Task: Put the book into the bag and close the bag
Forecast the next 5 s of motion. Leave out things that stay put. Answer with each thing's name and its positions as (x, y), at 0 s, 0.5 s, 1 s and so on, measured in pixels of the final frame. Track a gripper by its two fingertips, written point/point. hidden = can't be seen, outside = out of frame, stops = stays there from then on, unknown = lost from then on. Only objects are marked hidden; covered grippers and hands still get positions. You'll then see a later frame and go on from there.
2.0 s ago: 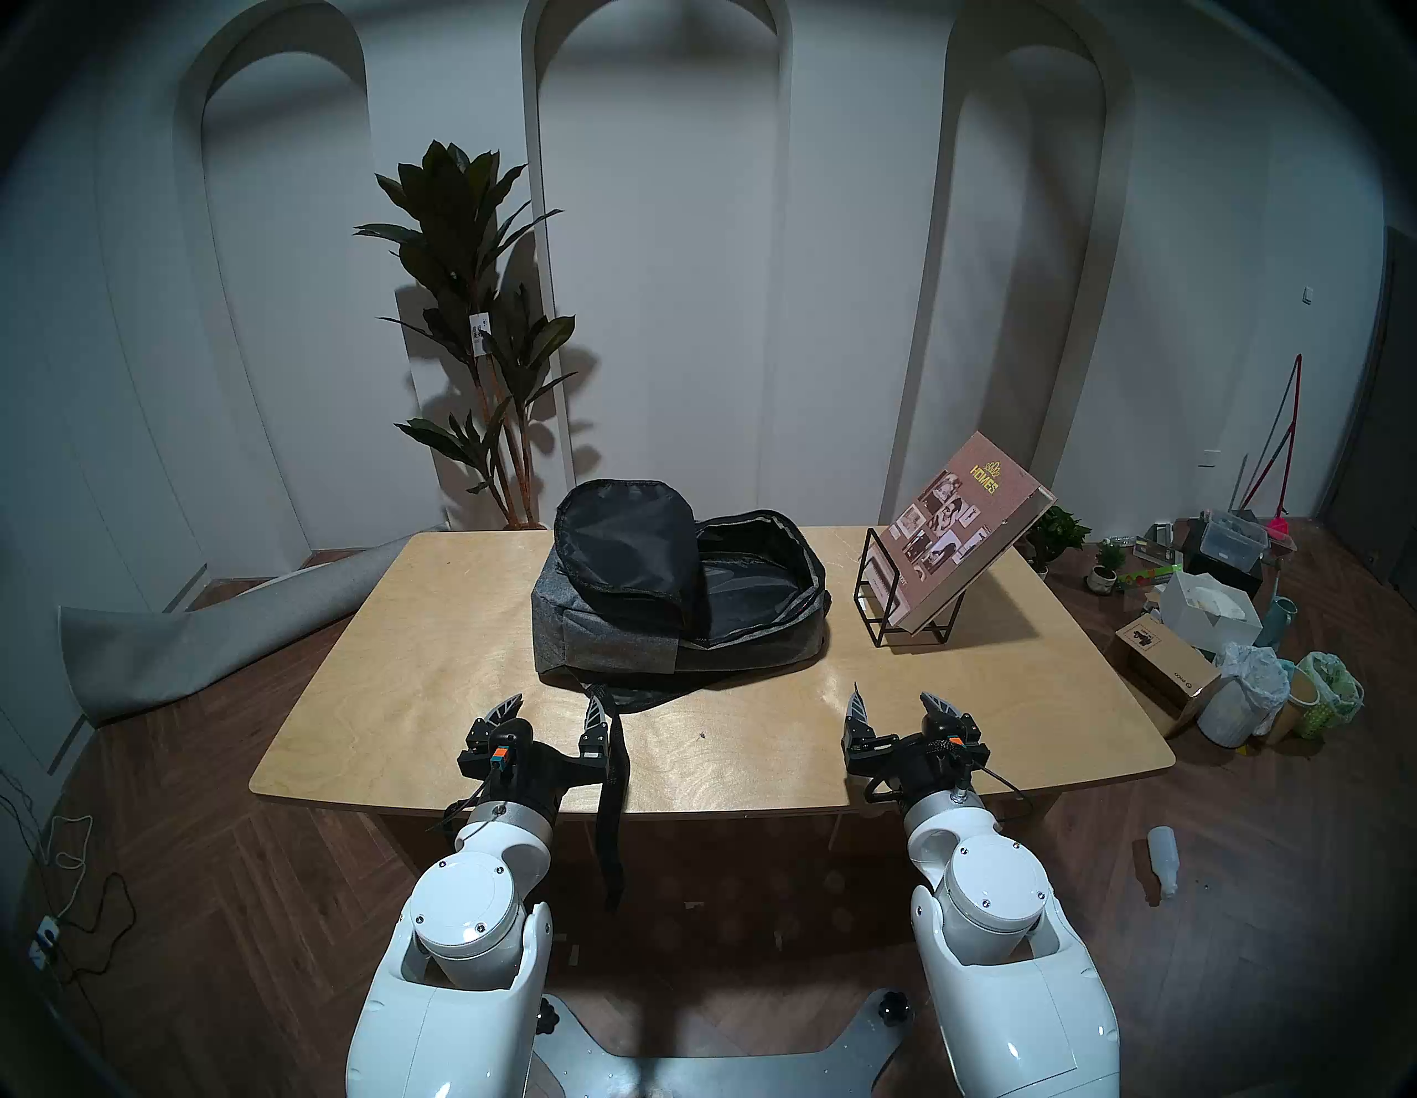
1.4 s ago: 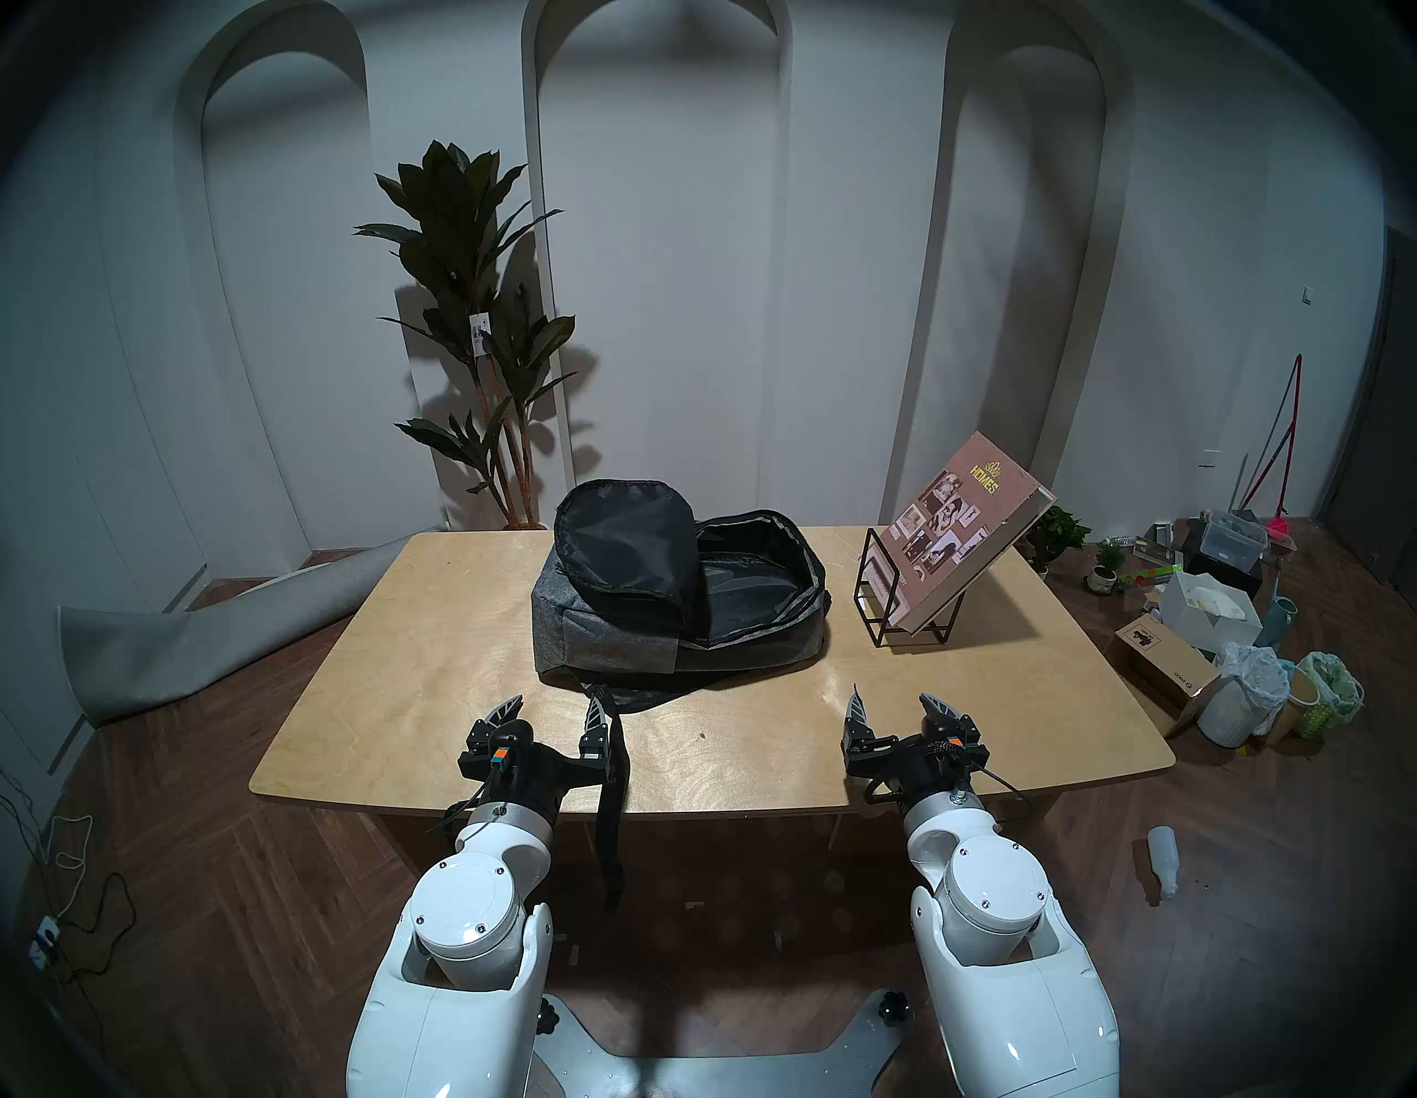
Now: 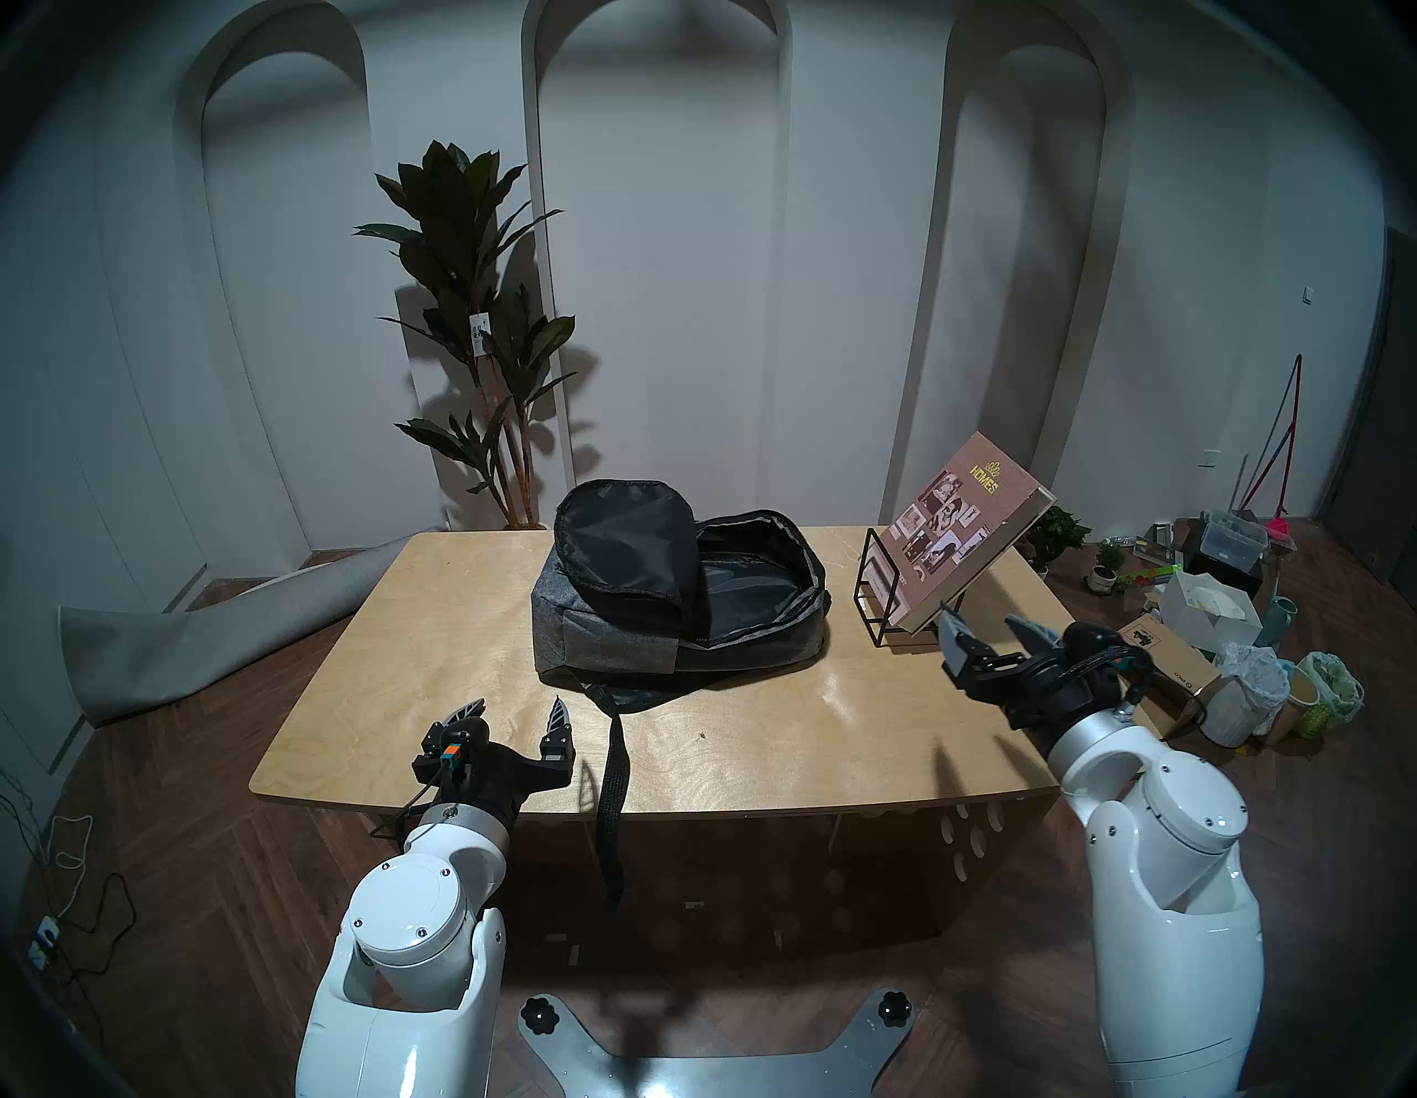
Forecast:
robot's left gripper: (481, 703)/(552, 703) (498, 688)/(568, 688) (502, 680)/(571, 681) (498, 677)/(569, 677) (501, 677)/(572, 674) (498, 680)/(570, 676) (504, 682)/(576, 679) (497, 682)/(569, 677) stops
robot's right gripper: (1000, 611)/(939, 609) (1101, 589)/(1044, 574) (1107, 577)/(1055, 561) (1090, 551)/(1042, 534) (1068, 536)/(1027, 517) (1064, 529)/(1024, 512) (1053, 523)/(1014, 505) (1032, 501)/(990, 482) (1050, 490)/(1004, 473) (1040, 503)/(993, 487) (1029, 500)/(984, 482)

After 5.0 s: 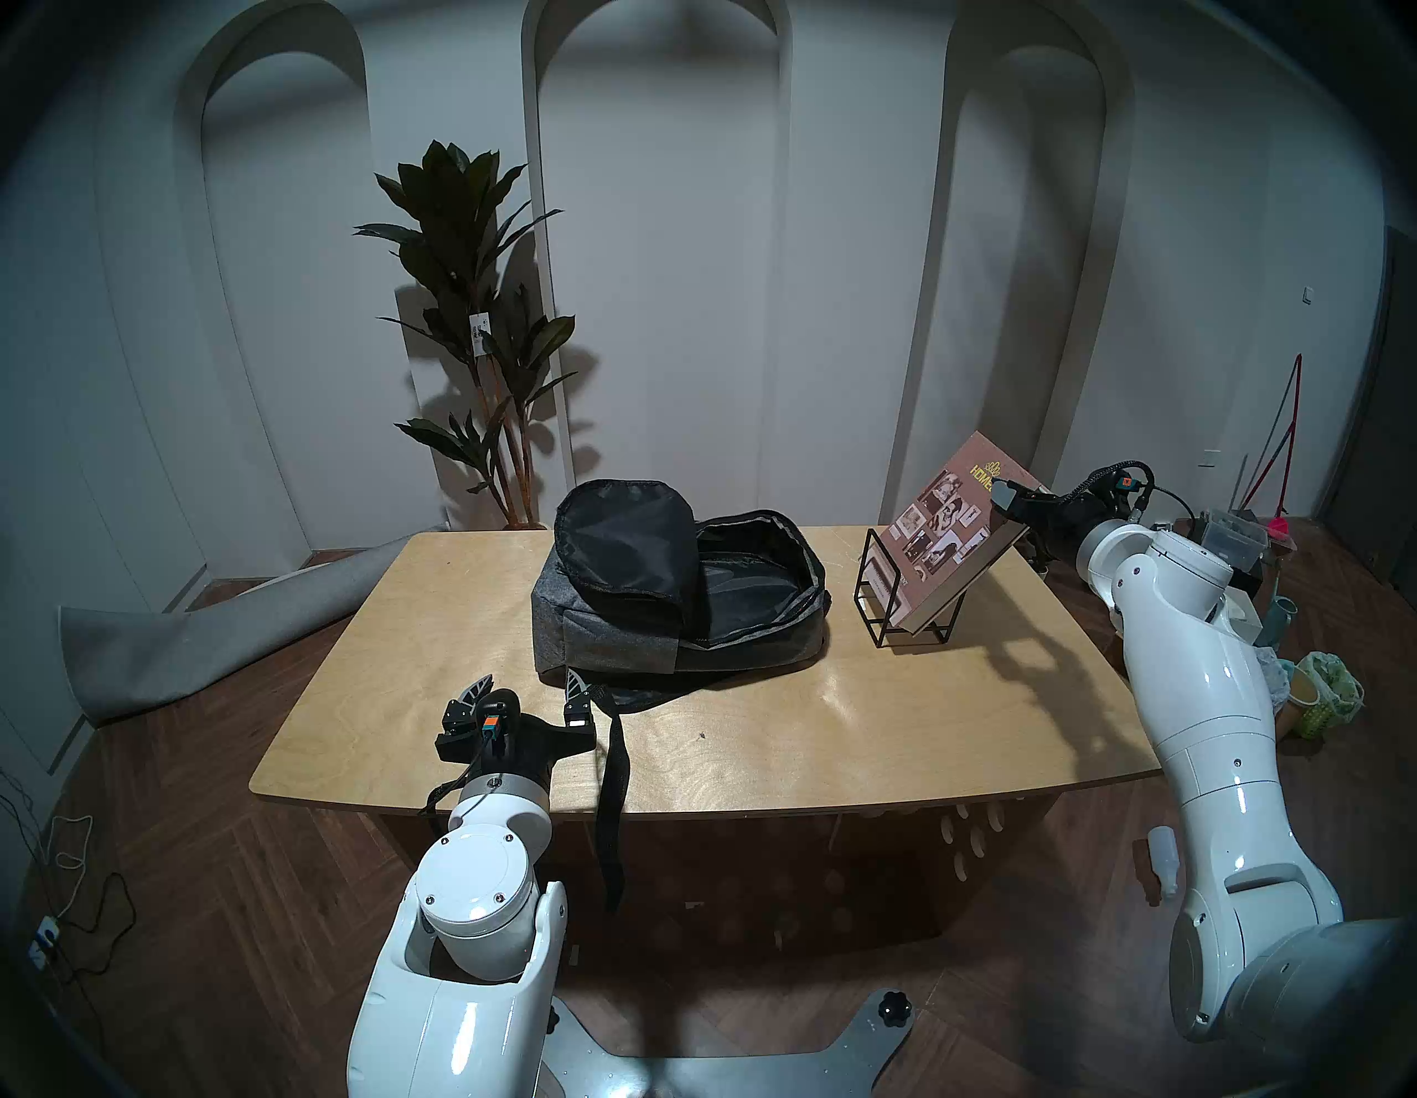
pinkish-brown book: (956, 529) (956, 529) (956, 529) (957, 527) (958, 525) (959, 522) (977, 486) (998, 447) (1007, 414) (932, 441) (852, 477)
robot's left gripper: (489, 679)/(562, 674) (493, 681)/(565, 674) (509, 687)/(581, 681) (515, 682)/(586, 677) (510, 682)/(582, 676) (508, 682)/(580, 674) (503, 679)/(574, 672) (502, 677)/(572, 671) (493, 678)/(564, 670) (457, 677)/(528, 664) (410, 675)/(482, 657)
robot's right gripper: (1029, 500)/(984, 482) (1024, 504)/(978, 488) (1032, 510)/(986, 494) (1022, 507)/(989, 495) (1010, 500)/(992, 494) (1014, 487)/(997, 481) (1031, 452)/(1014, 446) (1061, 404)/(1044, 397) (1091, 377)/(1077, 366) (990, 419)/(978, 406) (917, 469)/(907, 454)

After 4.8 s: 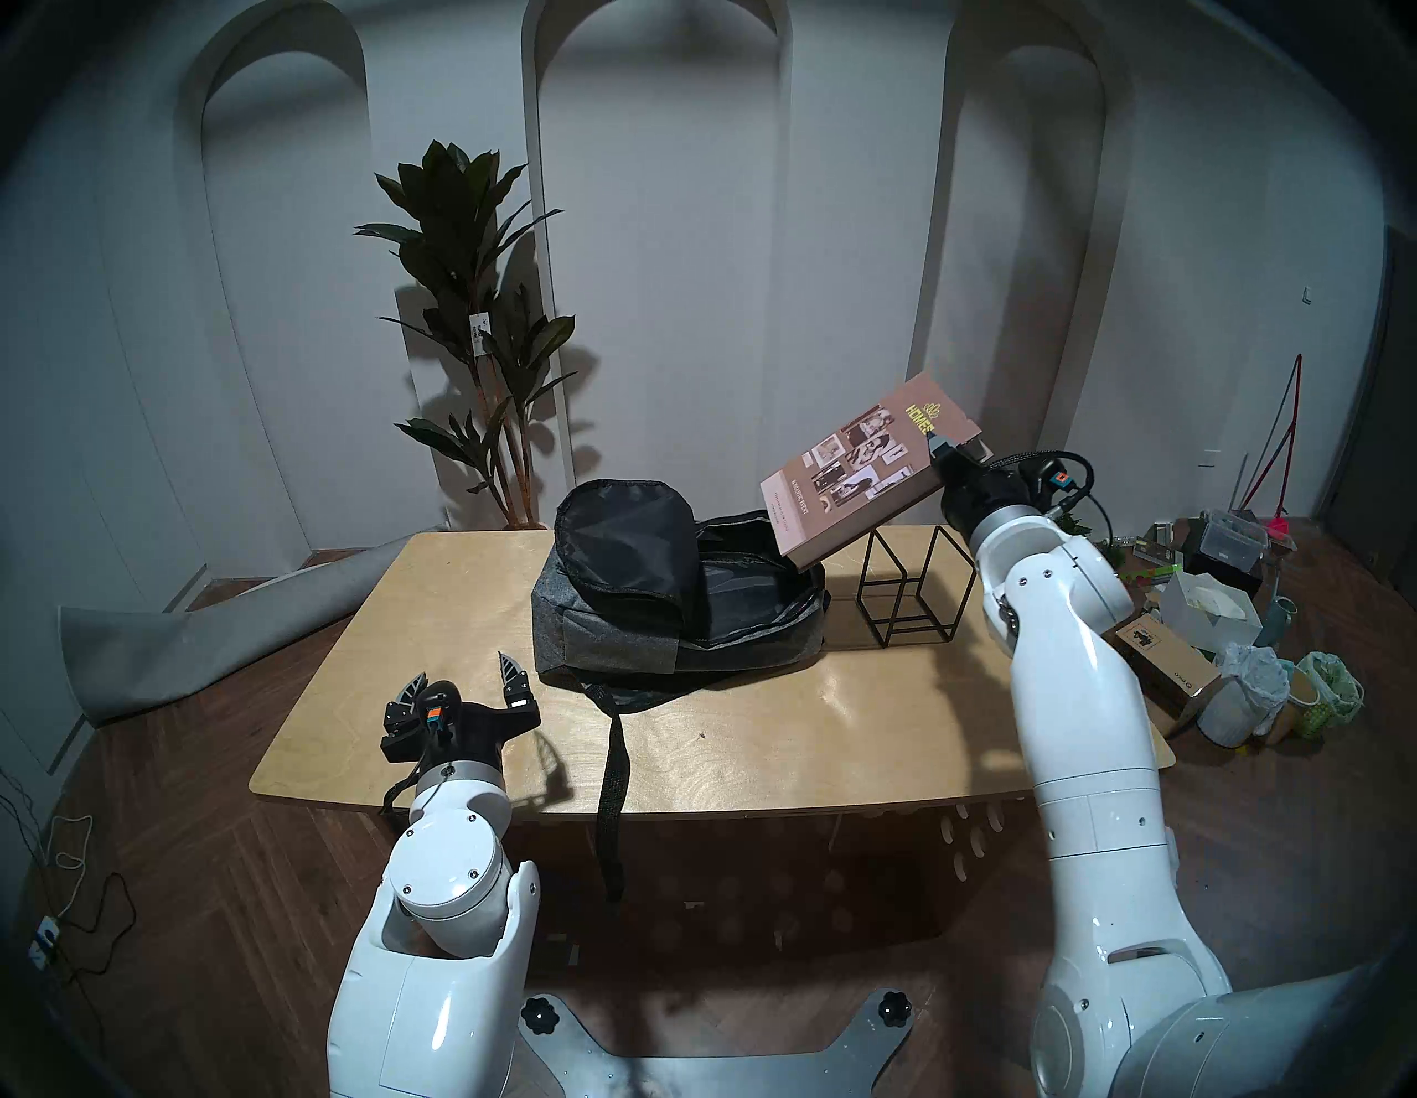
pinkish-brown book: (868, 471) (828, 485) (806, 508) (785, 534) (768, 556) (753, 566) (740, 572) (725, 573) (716, 574) (708, 577) (706, 580)
robot's left gripper: (423, 677)/(495, 660) (401, 676)/(473, 656) (396, 678)/(468, 657) (396, 680)/(468, 659) (397, 682)/(468, 662) (395, 680)/(467, 660) (392, 680)/(463, 659) (377, 684)/(448, 661) stops
robot's right gripper: (939, 453)/(928, 438) (894, 469)/(883, 453) (875, 479)/(864, 464) (845, 515)/(833, 501) (821, 529)/(809, 516) (800, 547)/(788, 535) (782, 557)/(771, 544) (764, 562)/(752, 550) (757, 570)/(745, 557) (746, 579)/(733, 567) (741, 584)/(728, 572)

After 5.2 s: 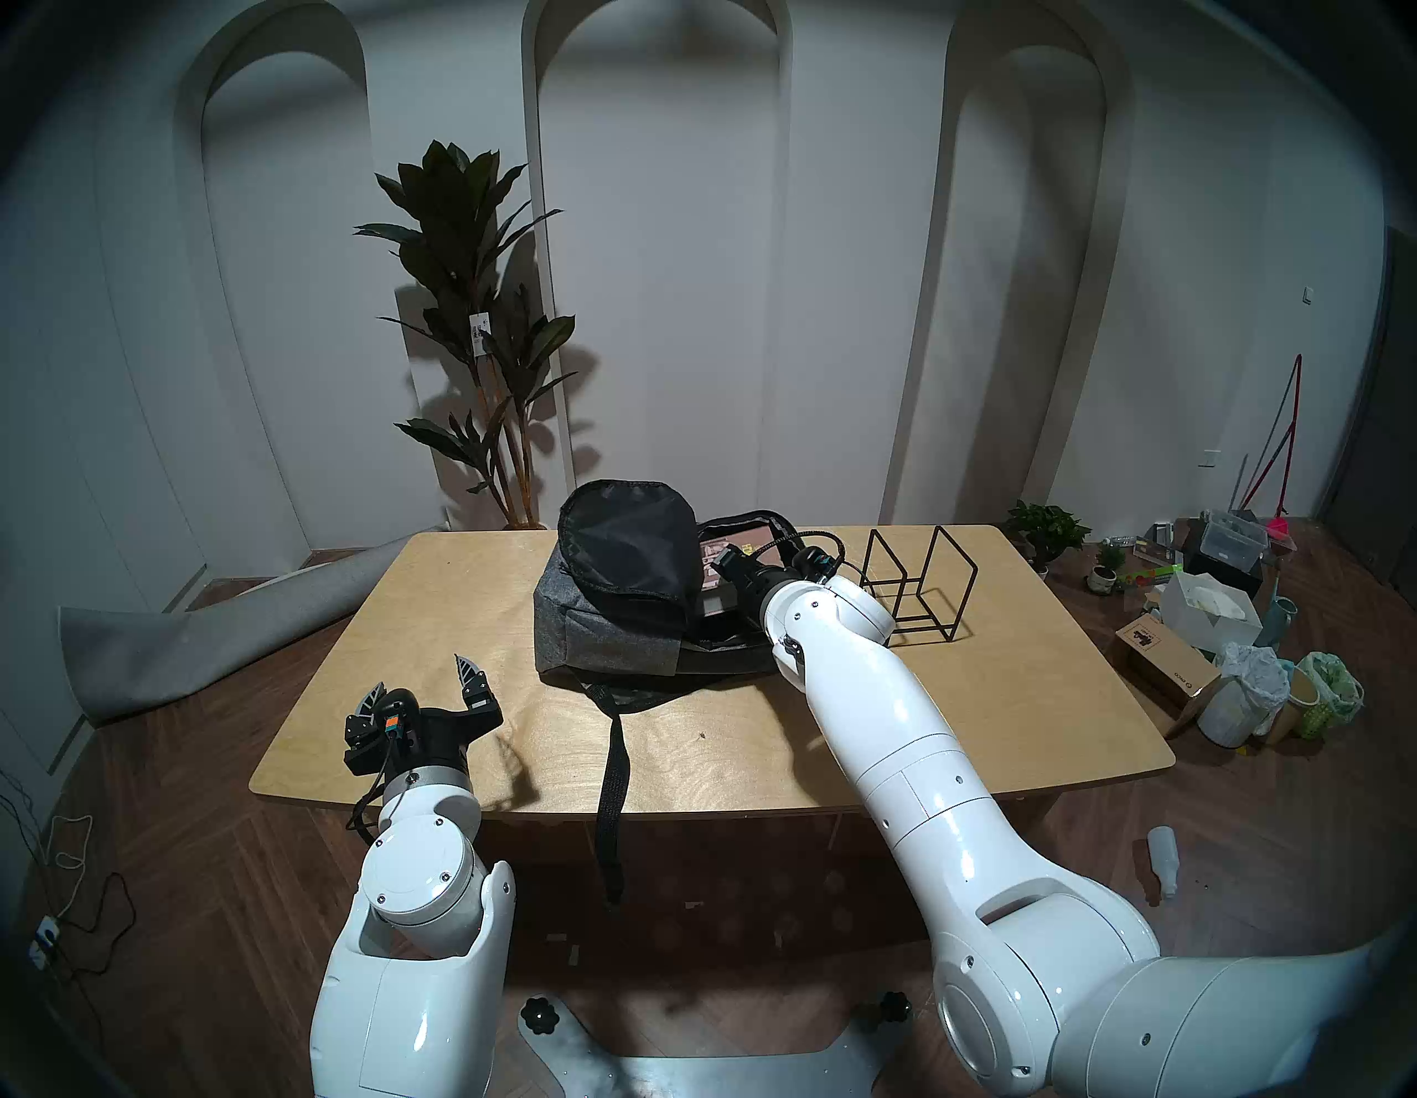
robot's left gripper: (379, 687)/(451, 663) (390, 684)/(462, 661) (394, 684)/(466, 660) (366, 642)/(437, 609) (401, 590)/(475, 568) (411, 583)/(487, 575) (335, 600)/(415, 594) (247, 614)/(331, 602) (214, 638)/(299, 622) (235, 653)/(320, 642) (252, 659)/(335, 653)
robot's right gripper: (737, 585)/(724, 572) (757, 582)/(717, 547) (768, 581)/(721, 548) (815, 507)/(765, 474) (923, 462)/(872, 431) (910, 485)/(859, 463) (792, 505)/(734, 511) (703, 543)/(641, 591) (645, 594)/(597, 663) (620, 574)/(583, 636) (624, 552)/(587, 605)

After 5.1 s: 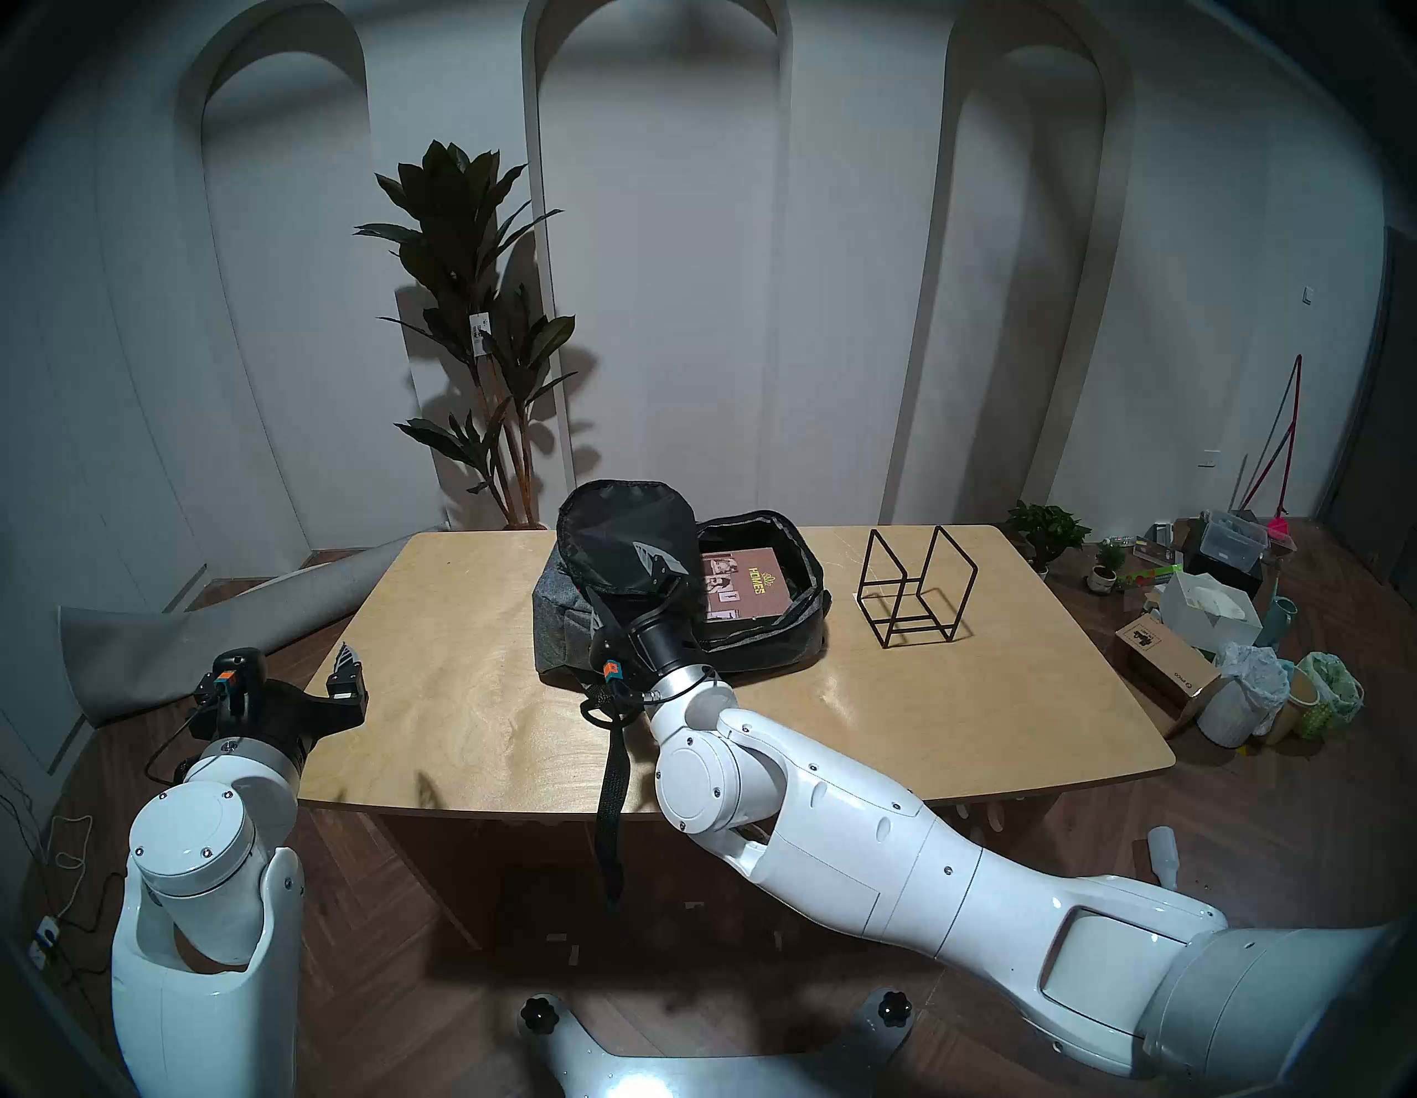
robot's left gripper: (254, 659)/(337, 652) (259, 655)/(341, 650) (259, 654)/(341, 649) (258, 653)/(339, 648) (259, 652)/(341, 648) (265, 652)/(347, 647) (301, 641)/(382, 641) (336, 629)/(415, 634) (339, 622)/(418, 629) stops
robot's right gripper: (625, 548)/(588, 600) (626, 545)/(588, 592) (619, 539)/(578, 585) (631, 542)/(593, 587) (639, 534)/(606, 568) (639, 533)/(637, 535) (730, 547)/(728, 548) (781, 585)/(779, 586) (801, 592)/(772, 601) (850, 521)/(784, 532) (790, 512)/(729, 527)

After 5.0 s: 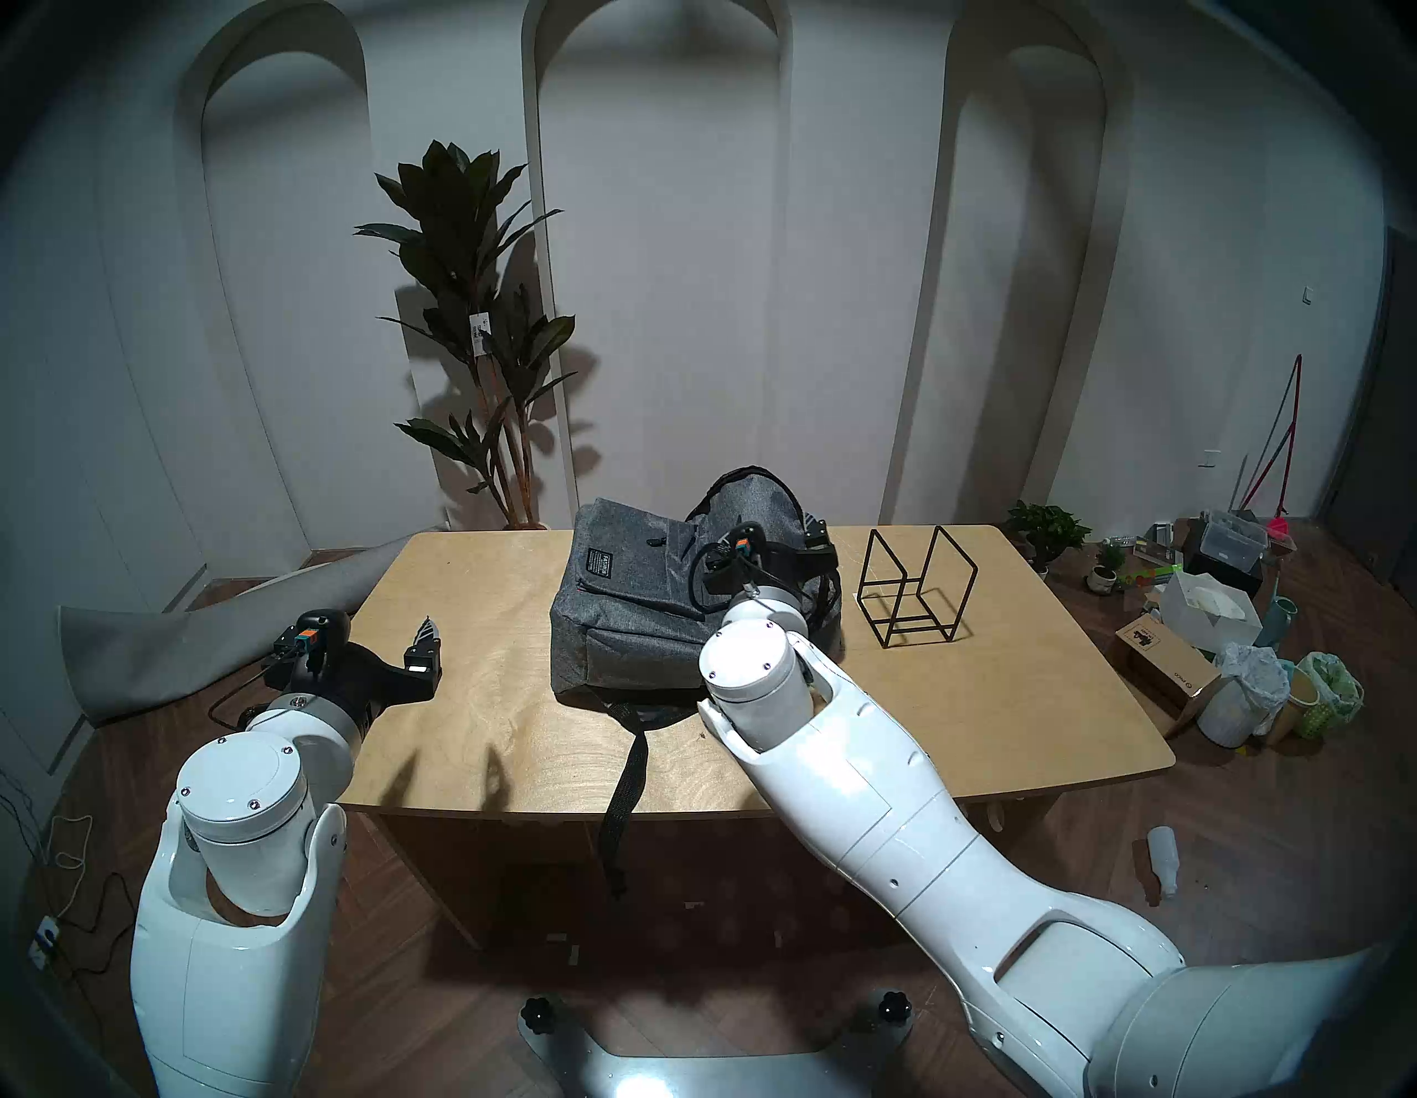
robot's left gripper: (341, 619)/(420, 626) (332, 624)/(411, 629) (329, 631)/(407, 634) (341, 633)/(418, 636) (350, 632)/(426, 635) (356, 627)/(431, 630) (358, 570)/(435, 571) (398, 529)/(471, 530) (429, 509)/(500, 510) (461, 504)/(528, 503) (483, 495)/(547, 492)
robot's right gripper: (790, 512)/(729, 527) (752, 512)/(695, 526) (772, 513)/(716, 521) (783, 516)/(730, 523) (815, 507)/(762, 514) (842, 495)/(789, 501) (887, 400)/(832, 394) (942, 440)/(891, 428) (937, 472)/(889, 456) (909, 462)/(865, 446) (881, 464)/(839, 448)

